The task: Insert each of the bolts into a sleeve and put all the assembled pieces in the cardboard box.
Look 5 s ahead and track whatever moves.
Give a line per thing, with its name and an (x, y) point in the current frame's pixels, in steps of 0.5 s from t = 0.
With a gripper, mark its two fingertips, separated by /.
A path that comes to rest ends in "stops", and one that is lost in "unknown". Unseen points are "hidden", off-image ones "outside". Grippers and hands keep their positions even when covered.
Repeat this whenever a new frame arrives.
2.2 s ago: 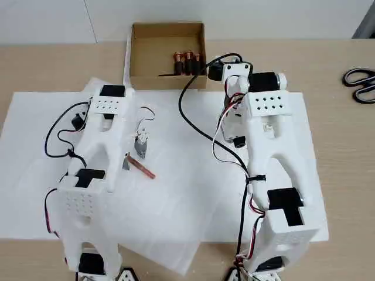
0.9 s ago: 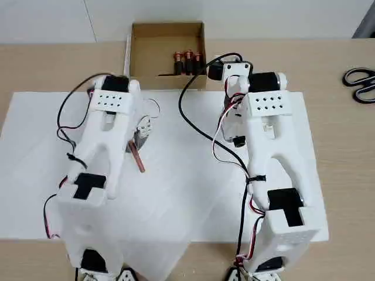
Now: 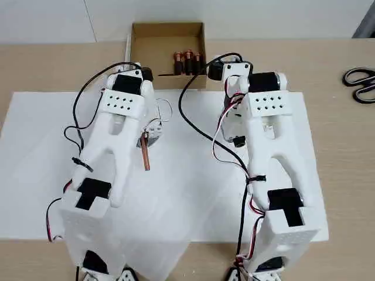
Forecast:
copper bolt: (145, 152) (141, 153) (136, 154) (130, 155) (125, 155) (124, 151) (120, 141) (104, 137) (124, 126) (148, 127) (174, 137)
black sleeve: (239, 141) (239, 141) (239, 141) (239, 141) (239, 141) (239, 140) (240, 135) (251, 128) hidden hidden hidden
left gripper: (139, 147)/(149, 146) (138, 145)/(147, 146) (133, 145)/(142, 147) (128, 146)/(137, 148) (123, 146)/(133, 149) (123, 142)/(132, 145) (118, 132)/(128, 134) (100, 121)/(110, 122) (112, 110)/(125, 107) (135, 111)/(149, 107) (163, 119)/(177, 117)
right gripper: (232, 142)/(246, 139) (232, 142)/(246, 139) (232, 142)/(246, 139) (232, 142)/(246, 139) (232, 142)/(246, 139) (232, 141)/(246, 138) (233, 136)/(247, 133) (242, 132)/(259, 129) (214, 148)/(229, 143) (198, 161)/(212, 156) (182, 173)/(197, 167)

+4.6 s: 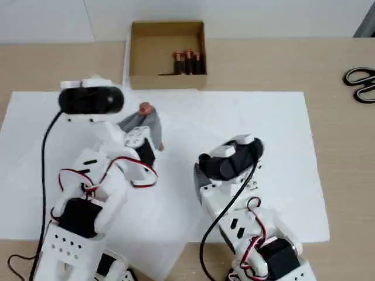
copper bolt: (153, 128) (178, 139) (179, 146) (181, 156) (186, 167) (195, 177) hidden hidden hidden hidden hidden
left gripper: (140, 111)/(154, 108) (167, 121)/(181, 119) (169, 128)/(184, 128) (171, 139)/(185, 138) (161, 145)/(186, 144) (143, 146)/(187, 145) (93, 150)/(139, 152) (94, 157)/(139, 159) (95, 160)/(140, 163) stops
right gripper: (196, 163)/(210, 159) (180, 175)/(195, 169) (179, 176)/(194, 170) (180, 178)/(194, 172) (182, 176)/(197, 171) (185, 172)/(200, 167) (196, 128)/(210, 125) (175, 65)/(188, 63) (163, 47)/(176, 45) (158, 60)/(171, 57) (184, 22)/(203, 22)

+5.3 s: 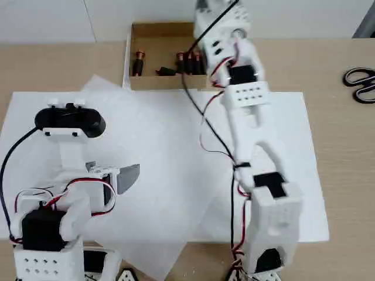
left gripper: (95, 162)/(140, 164) (89, 157)/(137, 162) (81, 150)/(132, 156) (100, 150)/(146, 152) (103, 155)/(147, 160) (104, 159)/(148, 164) stops
right gripper: (200, 0)/(222, 0) (255, 35)/(287, 36) (274, 146)/(306, 144) (242, 160)/(270, 155) (239, 171)/(265, 165) (238, 177)/(262, 172) stops

